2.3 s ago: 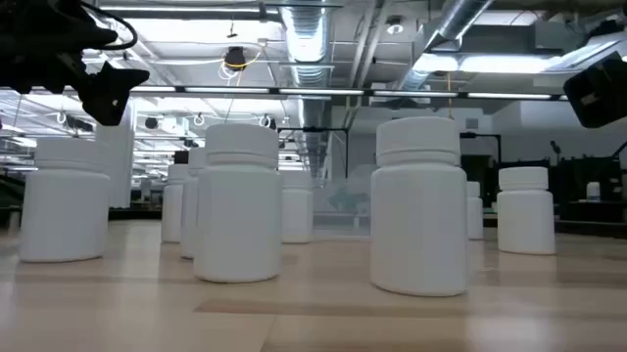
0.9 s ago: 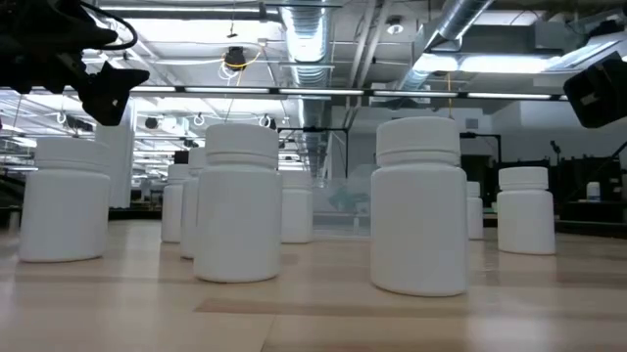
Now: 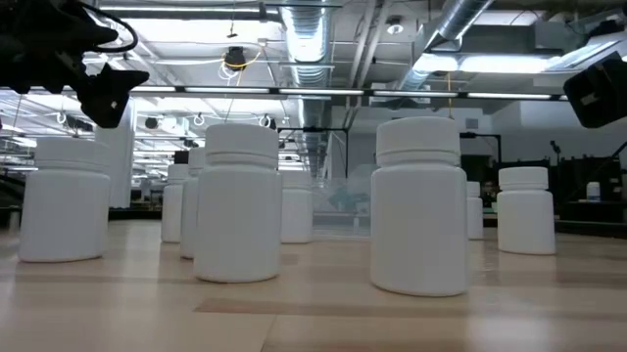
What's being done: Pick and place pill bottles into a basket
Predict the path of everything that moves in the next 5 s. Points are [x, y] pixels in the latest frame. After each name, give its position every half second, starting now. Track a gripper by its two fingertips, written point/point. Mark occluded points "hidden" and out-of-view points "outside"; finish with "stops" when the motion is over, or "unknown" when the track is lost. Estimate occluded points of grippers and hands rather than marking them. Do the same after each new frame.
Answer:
robot's left gripper: [145, 76]/[115, 40] [149, 79]/[124, 43] [150, 85]/[132, 42] [156, 90]/[143, 48] [142, 84]/[114, 44] [170, 25]/outside [178, 19]/outside [178, 22]/outside [179, 23]/outside [179, 23]/outside [181, 36]/[161, 7]
robot's right gripper: outside/[612, 69] outside/[612, 69] outside outside outside outside outside outside outside/[507, 8] [497, 29]/[483, 57] [494, 93]/[481, 111]

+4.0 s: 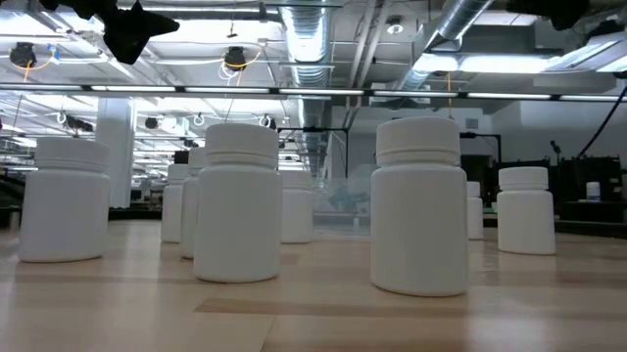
robot's left gripper: [179, 23]/outside [179, 23]/outside [181, 36]/[161, 7] [181, 34]/[160, 6] [185, 27]/outside [186, 29]/[168, 0] stops
robot's right gripper: outside/[507, 8] [497, 29]/[483, 57] [494, 93]/[481, 111] [484, 103]/[476, 118] [475, 132]/[468, 143] [478, 143]/[468, 149] [480, 176]/[466, 176] [479, 181]/[462, 180] [477, 201]/[457, 197] [474, 218]/[454, 212] [467, 216]/[451, 210]

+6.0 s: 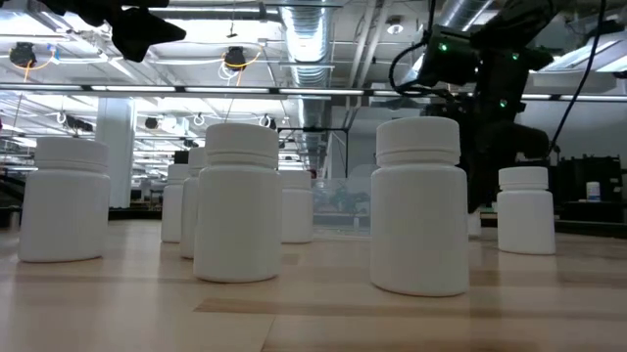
white pill bottle: [463, 207] hidden [396, 111] [350, 120] [322, 158] [309, 193] [310, 197] [312, 202] stops
robot's right gripper: [464, 211]/[454, 208] [439, 156]/[430, 158] [408, 108]/[401, 113] [349, 113]/[342, 118] [321, 167]/[315, 168] [309, 198]/[303, 196] [313, 207]/[305, 204] [318, 208]/[307, 205] [324, 200]/[312, 199] [345, 162]/[332, 165] [387, 103]/[378, 123]

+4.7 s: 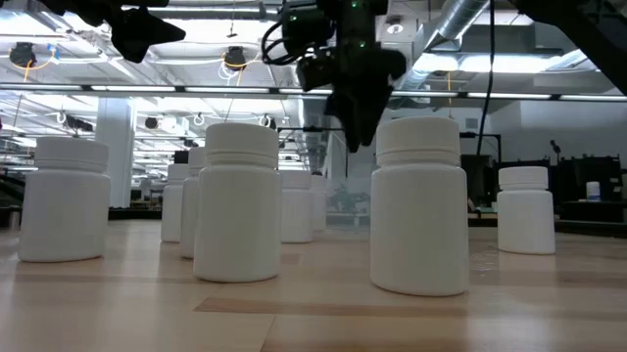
robot's left gripper: [185, 32]/[169, 2] [180, 20]/outside [170, 2]/outside [172, 10]/outside [170, 17]/outside [167, 17]/outside stops
robot's right gripper: [366, 144]/[355, 151] [401, 77]/[393, 98] [480, 70]/[475, 91] [509, 84]/[494, 108] [536, 105]/[502, 122] [533, 109]/[494, 124] [537, 124]/[496, 137] [537, 124]/[496, 137] [530, 130]/[487, 138] [540, 128]/[490, 138] [546, 129]/[491, 137]

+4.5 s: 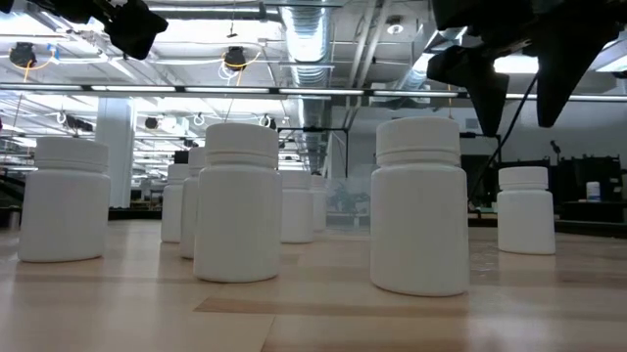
white pill bottle: [525, 211] [525, 211] [525, 211] [525, 211] [525, 211] [525, 211] [525, 211] [523, 211] [517, 211] [492, 191] [451, 153]
robot's left gripper: [166, 21]/outside [166, 21]/outside [168, 24]/outside [167, 31]/outside stops
robot's right gripper: [540, 128]/[490, 138] [546, 129]/[491, 137] [545, 143]/[490, 149] [547, 144]/[491, 150] [554, 168]/[496, 171] [553, 182]/[495, 182] [552, 182]/[496, 182] [536, 182]/[499, 183] [524, 183]/[492, 183] [500, 171]/[475, 173] [459, 115]/[440, 122]

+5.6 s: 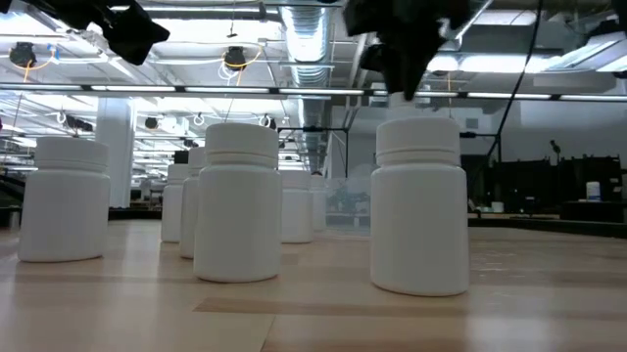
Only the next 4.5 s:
white pill bottle: [404, 125] [361, 141] [348, 167] [341, 189] [341, 196] [342, 203] stops
robot's left gripper: [168, 32]/outside [169, 29]/outside [169, 29]/outside [169, 28]/outside [169, 28]/outside [169, 28]/outside [168, 25]/outside [152, 12]/outside stops
robot's right gripper: [407, 101]/[395, 106] [363, 118]/[353, 122] [351, 148]/[341, 151] [342, 168]/[333, 169] [347, 175]/[335, 176] [352, 168]/[340, 170] [349, 108]/[348, 113] outside/[380, 9] outside outside

